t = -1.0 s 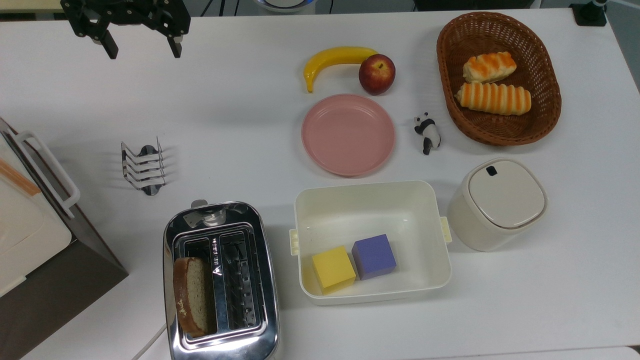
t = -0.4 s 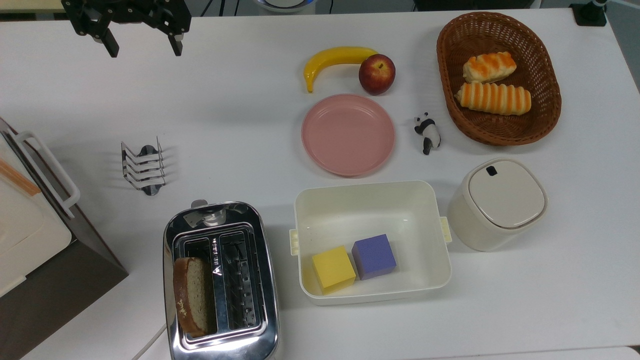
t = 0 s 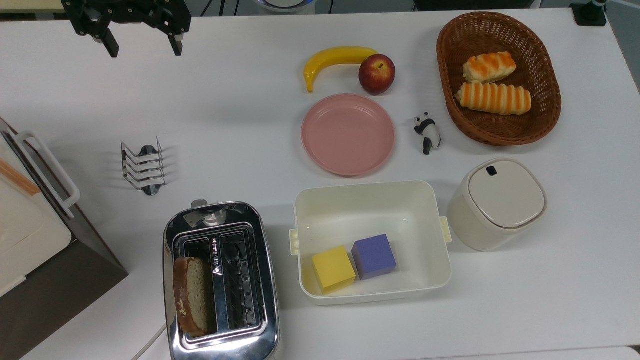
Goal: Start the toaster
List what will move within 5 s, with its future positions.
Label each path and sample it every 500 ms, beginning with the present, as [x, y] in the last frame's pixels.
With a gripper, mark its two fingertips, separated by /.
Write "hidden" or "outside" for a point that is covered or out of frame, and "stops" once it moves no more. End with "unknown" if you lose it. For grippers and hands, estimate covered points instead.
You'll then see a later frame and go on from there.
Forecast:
gripper: [119, 54]/[177, 53] [119, 54]/[177, 53] [119, 54]/[177, 53] [126, 57]/[172, 55] [141, 58]/[156, 57] [154, 60]/[155, 60] [156, 89]/[156, 89] [181, 158]/[181, 158] [193, 187]/[194, 187] [201, 204]/[201, 204] [208, 209]/[208, 209]

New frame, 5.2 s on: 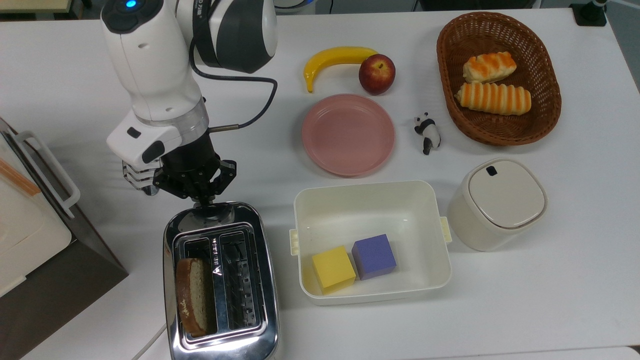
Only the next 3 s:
gripper: [208, 209]/[209, 209] [212, 213]/[213, 213] [213, 216]/[214, 216] [205, 213]/[207, 213] [188, 192]/[192, 192] [163, 133]/[187, 131] [129, 93]/[187, 91]

